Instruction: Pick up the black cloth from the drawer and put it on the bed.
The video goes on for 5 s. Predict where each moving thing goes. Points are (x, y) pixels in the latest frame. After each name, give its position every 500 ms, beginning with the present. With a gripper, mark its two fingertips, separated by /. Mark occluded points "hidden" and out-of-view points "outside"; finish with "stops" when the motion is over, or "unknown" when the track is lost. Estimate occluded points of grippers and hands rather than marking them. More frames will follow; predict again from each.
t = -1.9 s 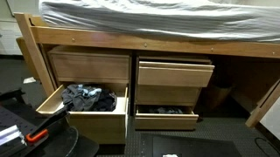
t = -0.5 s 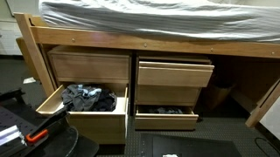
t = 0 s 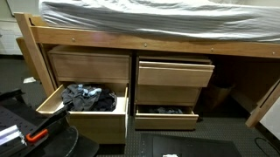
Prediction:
gripper: outside outside (9, 55)/(2, 55) (2, 71)/outside (36, 74)/(29, 72) (41, 90)/(34, 86) (41, 91)/(34, 86) (65, 88)/(58, 84) (72, 94)/(65, 89) (77, 91)/(70, 86) (83, 94)/(77, 89)

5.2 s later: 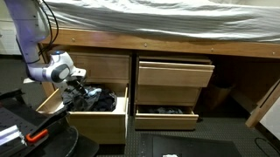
black patterned cloth: (81, 98) (81, 98) (81, 98) (81, 98) (81, 98) (81, 98) (81, 98) (81, 96) (82, 87) (84, 77) (80, 59)
gripper: (85, 95)/(78, 90) (87, 94)/(81, 89) (87, 97)/(81, 92) (80, 97)/(73, 90) (80, 99)/(76, 96) (81, 95)/(81, 95) (85, 93)/(85, 93) (84, 85)/(84, 85) (84, 69)/(84, 69) (79, 49)/(78, 49) (81, 33)/(81, 33)

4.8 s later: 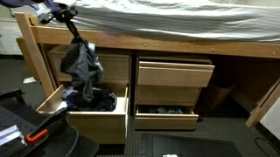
black patterned cloth: (82, 66) (77, 49) (71, 31) (70, 17) (76, 11) (79, 12) (77, 19) (74, 27) (78, 33) (86, 36) (91, 29)
gripper: (81, 40)/(81, 39) (79, 20)/(79, 20) outside outside outside outside outside outside outside (88, 5)/(88, 5) outside

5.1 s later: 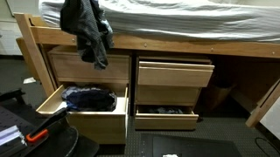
black patterned cloth: (88, 28) (83, 29) (83, 27) (88, 15) (86, 1) (86, 2) (93, 2) (102, 5) (110, 9) (114, 9) (116, 6)

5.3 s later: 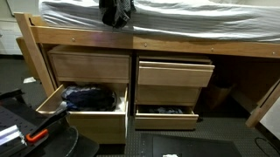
black patterned cloth: (117, 4) (118, 3) (119, 1) (121, 0) (125, 0) hidden hidden hidden hidden hidden hidden

